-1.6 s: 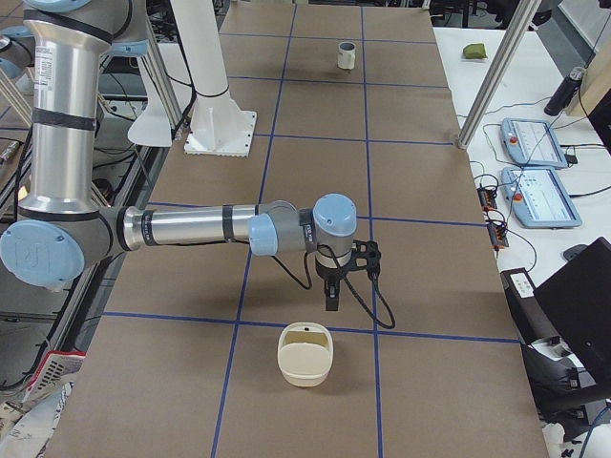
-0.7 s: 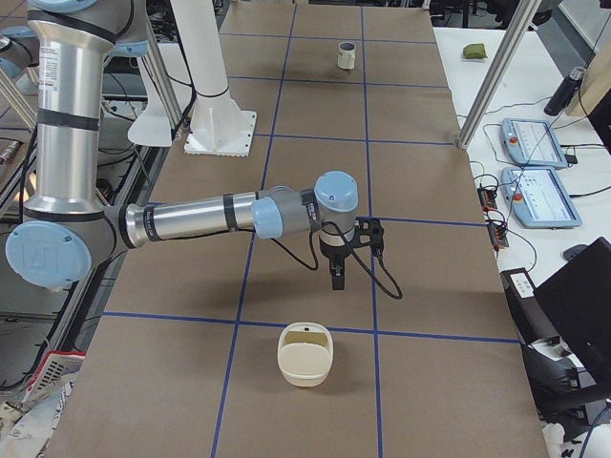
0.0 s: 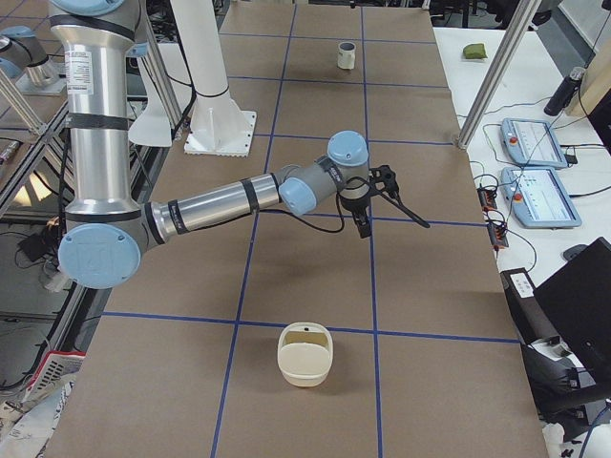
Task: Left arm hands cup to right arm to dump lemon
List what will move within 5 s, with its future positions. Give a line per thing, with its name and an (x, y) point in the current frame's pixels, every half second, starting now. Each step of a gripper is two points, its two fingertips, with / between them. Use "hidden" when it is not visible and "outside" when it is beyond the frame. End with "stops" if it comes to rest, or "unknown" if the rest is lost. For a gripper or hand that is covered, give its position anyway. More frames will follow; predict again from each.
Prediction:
white cup with handle: (347, 55) (347, 55) (347, 55) (347, 55) (348, 55) (348, 55) (363, 53) (379, 50) (390, 54) (390, 63) (386, 71)
robot's left gripper: (359, 3)/(353, 10) (354, 27)/(349, 34) (351, 37)/(349, 45) (350, 44)/(349, 48) (349, 47)/(348, 49) (349, 47)/(349, 47) (363, 43)/(363, 43) (376, 42)/(377, 42) (382, 44)/(383, 44) (385, 59)/(386, 59) (384, 68)/(385, 68)
robot's right gripper: (354, 211)/(363, 236) (358, 184)/(370, 207) (358, 179)/(370, 202) (358, 179)/(370, 202) (358, 179)/(370, 202) (360, 177)/(373, 200) (371, 164)/(388, 184) (385, 133)/(404, 149) (382, 112)/(399, 124) (370, 95)/(386, 105) (357, 85)/(372, 92)

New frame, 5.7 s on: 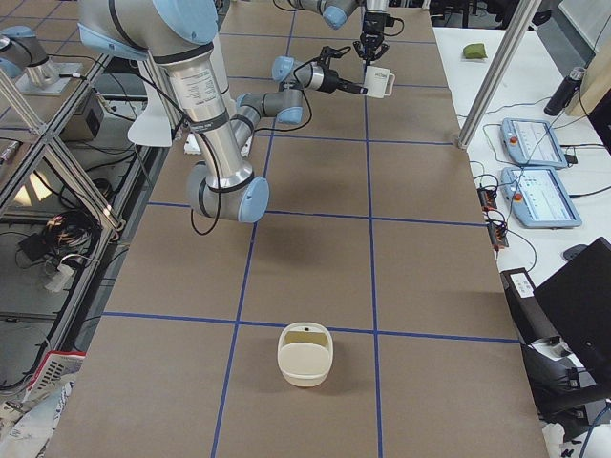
white cup with handle: (379, 82) (374, 83) (370, 84) (365, 85) (364, 85) (364, 85) (363, 85) (362, 88) (366, 97) (368, 107) (367, 117)
robot's left gripper: (367, 74)/(368, 74) (360, 74)/(360, 74) (357, 75)/(357, 76) (354, 77)/(355, 77) (352, 77)/(353, 77) (351, 77)/(353, 77) (344, 69)/(361, 72) (357, 50)/(376, 52) (367, 45)/(378, 47) (372, 41)/(375, 47) (368, 32)/(364, 41)
robot's right gripper: (353, 87)/(366, 92) (353, 88)/(367, 92) (355, 88)/(368, 92) (355, 89)/(369, 93) (356, 89)/(369, 93) (356, 89)/(369, 92) (356, 90)/(368, 92) (356, 91)/(368, 94) (359, 99)/(369, 106) (361, 108)/(372, 117) (360, 118)/(371, 129)

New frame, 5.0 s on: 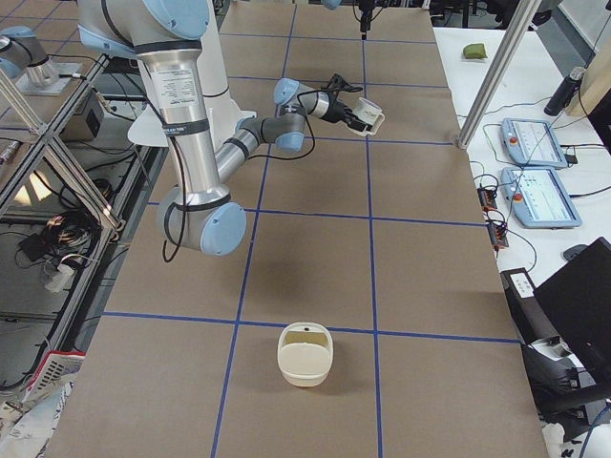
white cup with handle: (367, 117) (362, 138) (358, 159) (345, 200) (328, 249) (316, 281) (309, 291) (307, 293) (309, 291) (309, 292) (308, 296)
yellow-green lemon: hidden hidden hidden hidden hidden (311, 282) (304, 296) hidden hidden hidden hidden
robot's right gripper: (360, 118)/(371, 129) (356, 131)/(365, 145) (353, 153)/(361, 171) (346, 191)/(351, 216) (331, 237)/(333, 266) (316, 265)/(315, 295) (309, 276)/(307, 299) (307, 272)/(305, 289) (312, 280)/(307, 285) (316, 288)/(311, 281) (314, 299)/(310, 282)

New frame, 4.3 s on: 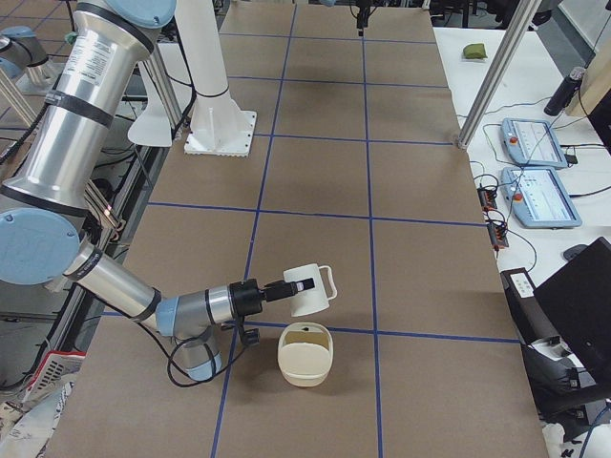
white cup with handle: (309, 290) (308, 294) (307, 298) (309, 291) (312, 279) (324, 258) (336, 238) (352, 217) (374, 196) (393, 175) (390, 151)
robot's right gripper: (316, 282)/(311, 281) (315, 296)/(311, 282) (314, 300)/(310, 283) (314, 290)/(312, 285) (314, 262)/(316, 278) (314, 238)/(319, 266) (319, 233)/(327, 262) (344, 211)/(355, 237) (369, 194)/(382, 218) (380, 169)/(395, 190) (376, 146)/(390, 163)

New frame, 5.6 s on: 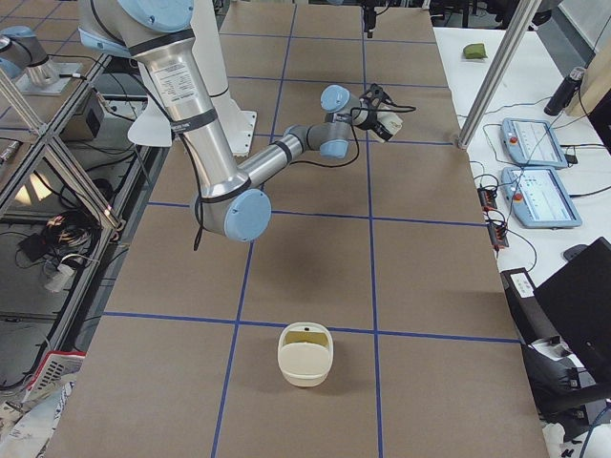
white cup with handle: (386, 124) (389, 115) (391, 107) (387, 102) (384, 99) (381, 98) stops
robot's left gripper: (367, 35)/(371, 40) (378, 44)/(390, 48) (383, 57)/(399, 61) (380, 63)/(396, 67) (379, 72)/(386, 75) (377, 75)/(385, 77) (376, 77)/(383, 80) (374, 80)/(381, 83) (374, 82)/(380, 84) stops
robot's right gripper: (378, 123)/(390, 136) (384, 113)/(396, 124) (384, 107)/(395, 116) (379, 102)/(390, 111) (377, 99)/(388, 109) (373, 99)/(383, 108) stops

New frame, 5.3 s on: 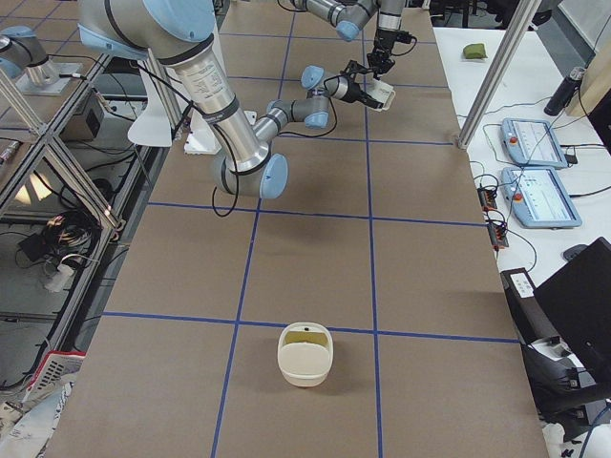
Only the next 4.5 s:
white cup with handle: (380, 95) (380, 95) (380, 95) (380, 95) (381, 95) (382, 94) hidden hidden hidden (356, 53)
robot's left gripper: (375, 85)/(376, 86) (375, 85)/(376, 86) (375, 85)/(376, 86) (376, 85)/(376, 86) (378, 85)/(378, 86) (378, 84)/(379, 85) (371, 80)/(371, 80) (365, 76)/(366, 76) (366, 64)/(366, 64) (364, 47)/(364, 48)
robot's right gripper: (369, 97)/(382, 106) (368, 97)/(381, 105) (362, 97)/(375, 105) (349, 94)/(362, 103) (349, 91)/(363, 100) (370, 108)/(384, 119) (386, 132)/(399, 145) (394, 163)/(406, 180) (405, 185)/(418, 206) (411, 194)/(424, 219)

